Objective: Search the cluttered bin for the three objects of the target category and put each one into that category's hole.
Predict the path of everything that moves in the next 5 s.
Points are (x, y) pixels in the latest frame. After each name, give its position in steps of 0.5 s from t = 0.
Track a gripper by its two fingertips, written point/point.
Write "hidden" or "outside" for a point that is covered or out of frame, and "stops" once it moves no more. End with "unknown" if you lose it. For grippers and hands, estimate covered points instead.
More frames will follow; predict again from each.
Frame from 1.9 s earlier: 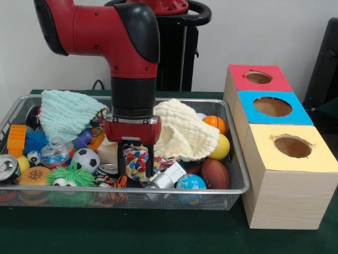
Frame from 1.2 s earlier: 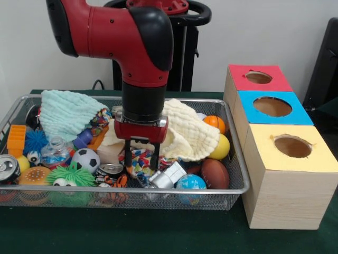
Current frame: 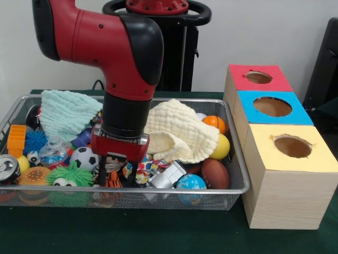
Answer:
orange striped plush tiger: (108, 189) (110, 189) (110, 189) (110, 189) (113, 190) (125, 189) (141, 185) (147, 182) (146, 182) (144, 175) (141, 141)
silver robot toy: (165, 180) (165, 180) (165, 180) (165, 180) (165, 180) (169, 179) (174, 178) stops
gripper: (123, 188)/(102, 185) (113, 187)/(91, 183) (112, 195)/(91, 191) (113, 200)/(92, 196) (119, 202)/(99, 197) (130, 203)/(111, 199) (143, 202)/(123, 198) (144, 187)/(140, 186) (141, 189)/(139, 189) (139, 188)/(137, 188) (129, 158)/(126, 157)

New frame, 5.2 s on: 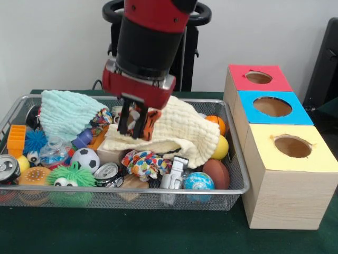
orange striped plush tiger: (139, 122) (144, 85) (165, 62) (198, 52) (245, 47) (255, 52) (249, 61) (252, 67) (259, 69) (260, 70) (260, 72)
gripper: (127, 140)/(123, 139) (132, 88)/(129, 87) (148, 73)/(145, 73) (188, 62)/(185, 61) (237, 57)/(235, 56) (246, 61)/(244, 60) (239, 71)/(236, 70) (242, 75)/(240, 75) (251, 77)/(249, 76) (257, 78)/(246, 76) (255, 71)/(239, 65)

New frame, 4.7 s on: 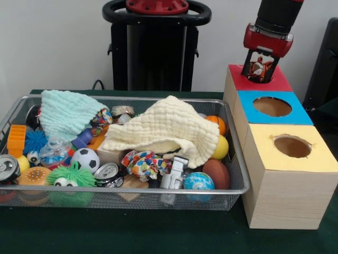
gripper: (259, 79)/(243, 74) (250, 63)/(234, 56) (243, 53)/(225, 44) (233, 69)/(213, 60) (247, 80)/(229, 74) (250, 73)/(250, 73) (259, 60)/(259, 60) (262, 65)/(262, 65) (253, 77)/(253, 77) (251, 80)/(251, 80) (255, 75)/(255, 75)

